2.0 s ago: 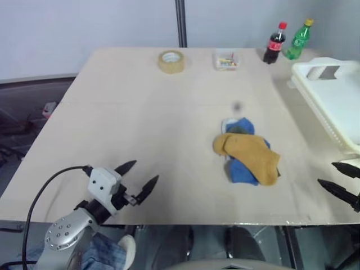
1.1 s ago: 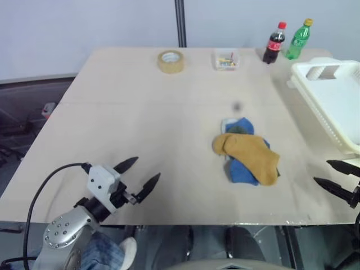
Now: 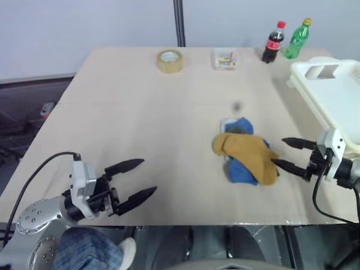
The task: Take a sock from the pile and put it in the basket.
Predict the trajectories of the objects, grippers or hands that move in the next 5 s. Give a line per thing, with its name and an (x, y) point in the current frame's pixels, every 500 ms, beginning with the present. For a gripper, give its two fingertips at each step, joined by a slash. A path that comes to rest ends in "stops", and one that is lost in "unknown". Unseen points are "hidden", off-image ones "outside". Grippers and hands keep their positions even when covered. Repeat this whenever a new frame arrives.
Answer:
mustard yellow sock: (254, 156) (251, 156) (251, 156) (223, 159) (161, 164) stops
left gripper: (145, 160)/(157, 187) (146, 164)/(157, 192) (143, 165)/(156, 193) (142, 166)/(154, 194) (132, 178)/(149, 204) (134, 170)/(151, 197) (137, 163)/(152, 190) stops
right gripper: (271, 160)/(281, 140) (233, 146)/(242, 124) (233, 143)/(237, 138) (204, 147)/(205, 140) (145, 168)/(143, 155) (181, 153)/(181, 131) (218, 148)/(220, 129) (215, 143)/(217, 137) (215, 144)/(217, 137) (215, 147)/(217, 140) (215, 146)/(216, 142)

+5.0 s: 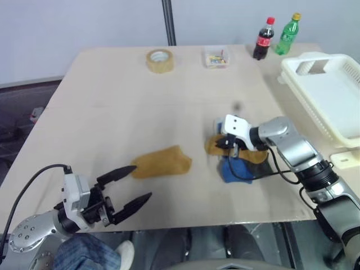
mustard yellow sock: (161, 163) (159, 164) (156, 165) (155, 166) (155, 166) (156, 165) (158, 164) (161, 163) (164, 161) stops
mustard yellow sock: (236, 148) (188, 141) (157, 148) (155, 147) (156, 146) (157, 146) (159, 145) (161, 144) (164, 142) (164, 148) (165, 153)
left gripper: (137, 166)/(152, 192) (132, 164)/(148, 190) (106, 165)/(128, 186) (117, 159)/(130, 174) (131, 149)/(134, 157) (136, 150)/(134, 153) (135, 156)/(134, 158) (138, 155)/(137, 157) (142, 154)/(141, 156) (141, 158)/(140, 160) (140, 162)/(139, 164)
right gripper: (215, 146)/(216, 142) (169, 136)/(169, 133) (142, 145)/(142, 141) (158, 143)/(163, 131) (180, 141)/(189, 128) (186, 143)/(196, 129) (181, 143)/(192, 130) (183, 144)/(188, 138) (186, 136)/(188, 134) (189, 141)/(190, 139) (191, 147)/(193, 144)

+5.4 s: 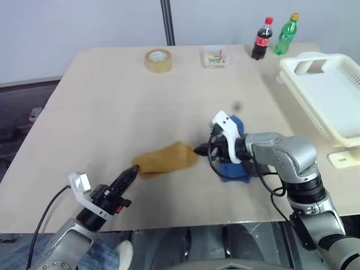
mustard yellow sock: (168, 161) (168, 160) (168, 160) (168, 160) (168, 161) (169, 160) (170, 161) (172, 161) (176, 160) (178, 159) (180, 157)
mustard yellow sock: (166, 157) (166, 156) (166, 157) (166, 158) (166, 159) (167, 159) (169, 159) (171, 159) (175, 157) (177, 156) (179, 155)
left gripper: (139, 165)/(138, 167) (142, 162)/(141, 164) (141, 164)/(140, 166) (141, 168)/(140, 172) (134, 172)/(144, 172) (138, 173)/(146, 171) (154, 165)/(156, 165) (172, 157)/(170, 159) (169, 146)/(168, 149) (170, 145)/(169, 148) (172, 147)/(171, 150)
right gripper: (193, 151)/(195, 148) (190, 147)/(192, 145) (189, 153)/(195, 145) (178, 146)/(184, 134) (159, 153)/(164, 138) (169, 160)/(174, 146) (173, 162)/(178, 148) (174, 163)/(179, 149) (175, 161)/(181, 148) (177, 160)/(182, 147) (179, 160)/(183, 147)

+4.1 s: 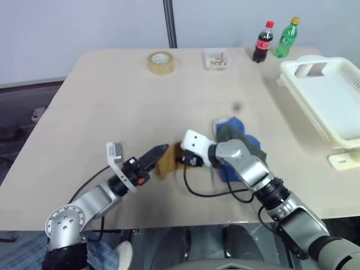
mustard yellow sock: (177, 160) (179, 158) (181, 157) (184, 155) (190, 152) (198, 152) (201, 152) stops
mustard yellow sock: (175, 157) (178, 156) (180, 155) (183, 152) (189, 150) (197, 150) (199, 150) stops
left gripper: (169, 144)/(168, 147) (171, 146)/(169, 149) (172, 148)/(171, 150) (176, 142)/(175, 145) (183, 136)/(182, 138) (195, 134)/(194, 137) (201, 135)/(200, 138) (204, 135)/(203, 138) stops
right gripper: (175, 160)/(181, 147) (177, 160)/(182, 147) (179, 160)/(183, 147) (182, 155)/(187, 143) (187, 148)/(193, 136) (201, 150)/(214, 132) (200, 147)/(215, 133) (196, 149)/(210, 139) (196, 152)/(208, 143) (200, 155)/(207, 149) (197, 155)/(203, 151)

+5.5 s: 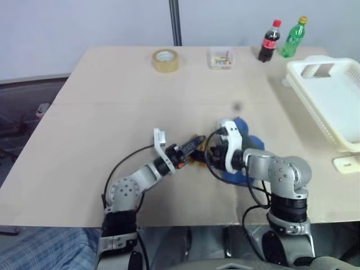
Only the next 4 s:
mustard yellow sock: (201, 152) (201, 152) (201, 152) (200, 148) (243, 124) (295, 109) (342, 107) (343, 107) (345, 109)
mustard yellow sock: (200, 150) (200, 150) (200, 150) (199, 146) (243, 122) (295, 107) (341, 105) (343, 105) (345, 107)
left gripper: (205, 136)/(204, 138) (206, 137)/(205, 140) (200, 143)/(199, 147) (185, 144)/(195, 158) (196, 131)/(209, 149) (211, 122)/(223, 143) (226, 111)/(237, 134) (220, 113)/(232, 134) (182, 147)/(196, 160)
right gripper: (190, 155)/(196, 150) (192, 153)/(195, 150) (195, 151)/(197, 149) (199, 147)/(201, 144) (243, 123)/(245, 121) (294, 106)/(295, 104) (338, 101)/(340, 98) (352, 85)/(351, 79) (287, 152)/(298, 141)

